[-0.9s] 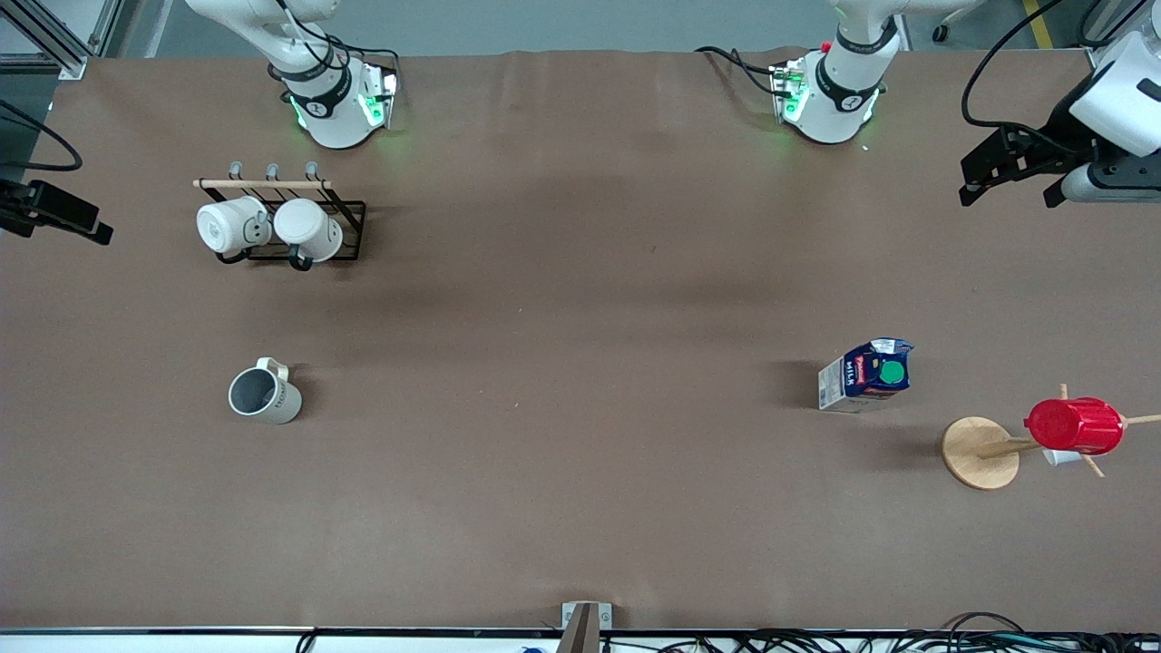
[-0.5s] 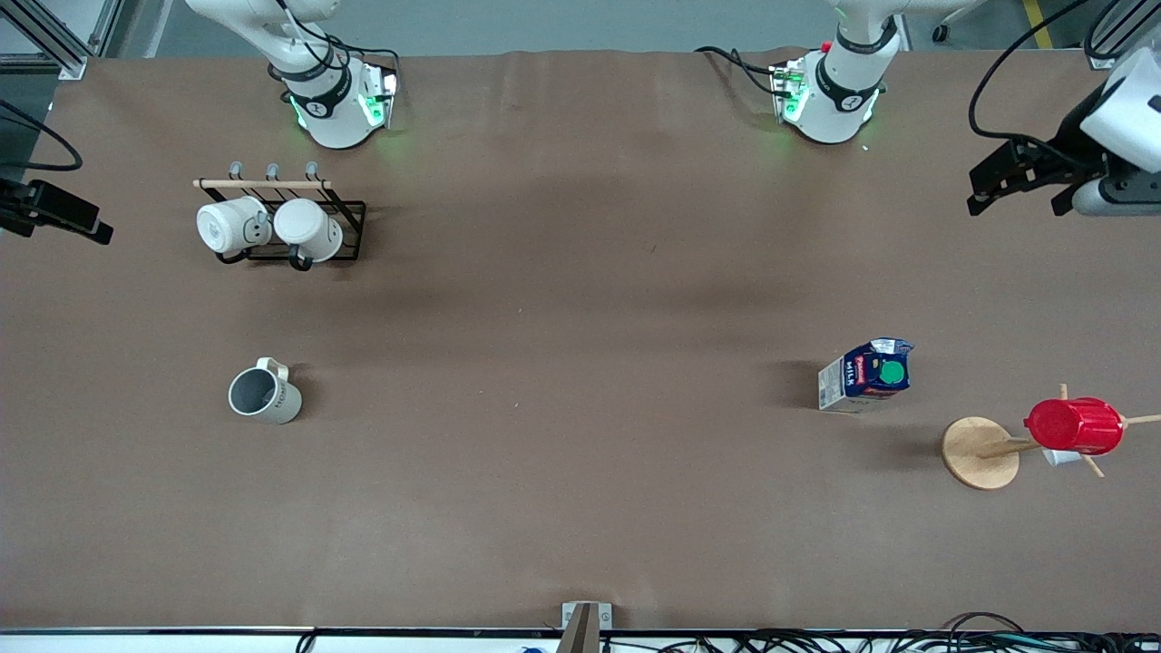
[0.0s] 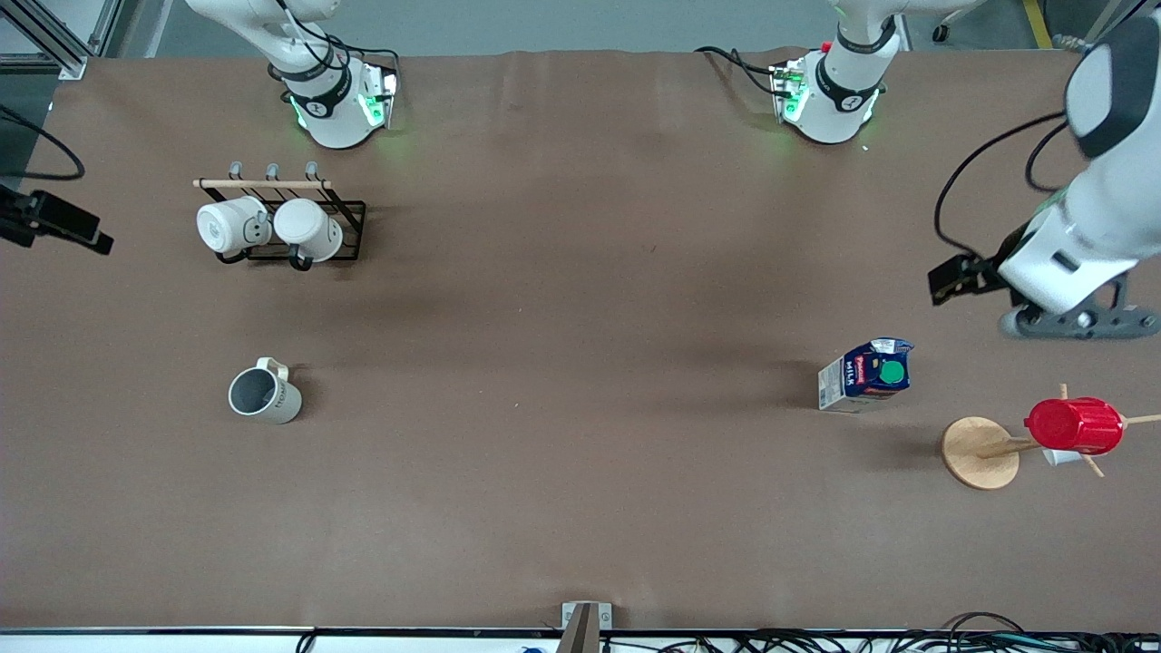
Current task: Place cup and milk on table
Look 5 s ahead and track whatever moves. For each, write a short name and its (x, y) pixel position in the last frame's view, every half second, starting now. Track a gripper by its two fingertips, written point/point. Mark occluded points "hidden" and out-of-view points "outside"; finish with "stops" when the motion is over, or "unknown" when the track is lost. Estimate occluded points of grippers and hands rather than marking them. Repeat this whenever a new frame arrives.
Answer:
grey mug: (265, 392) (265, 392) (265, 392) (265, 392) (265, 392) (297, 379) (419, 362) (525, 361) (563, 358) stops
blue and white milk carton: (864, 375) (864, 375) (864, 375) (864, 376) (868, 380) (863, 373) (854, 364) (813, 355) (742, 342) (686, 339) (649, 343)
robot's left gripper: (935, 303)/(1006, 303) (896, 345)/(959, 347) (871, 362)/(928, 364) (862, 370)/(907, 373) (870, 372)/(897, 373) (868, 363)/(896, 364) (863, 355)/(890, 356) (818, 346)/(845, 345) (736, 332)/(762, 328) (679, 330)/(703, 325) (646, 338)/(670, 332)
robot's right gripper: (39, 244)/(111, 250) (114, 365)/(175, 364) (179, 401)/(232, 396) (211, 400)/(258, 395) (235, 399)/(250, 397) (250, 387)/(253, 386) (396, 364)/(398, 364) (505, 359)/(507, 359) (545, 355)/(548, 355) (540, 357)/(560, 358) (499, 352)/(551, 357)

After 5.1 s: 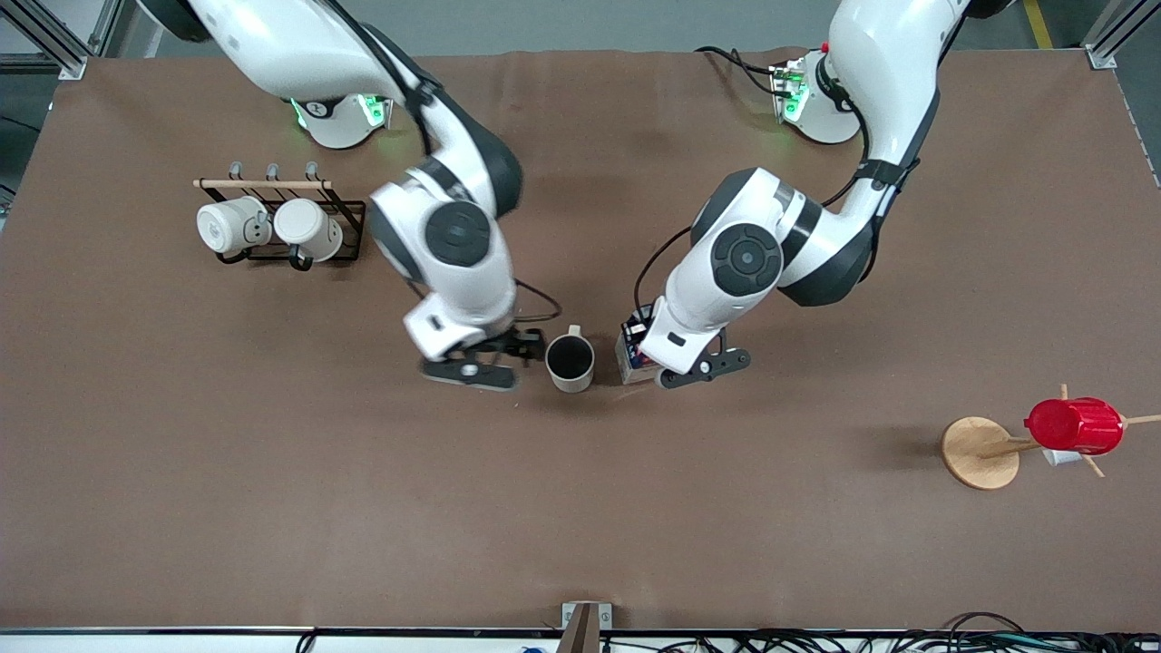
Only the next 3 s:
blue and white milk carton: (642, 345) (630, 343) (619, 341) stops
robot's left gripper: (641, 339)/(663, 333) (617, 336)/(640, 330) (606, 340)/(645, 330) (644, 348)/(703, 336) (877, 337)/(951, 327) (961, 265)/(1041, 264) (975, 201)/(1055, 201)
robot's right gripper: (467, 351)/(523, 359) (226, 344)/(286, 373) (81, 273)/(151, 290) (52, 246)/(125, 252) stops

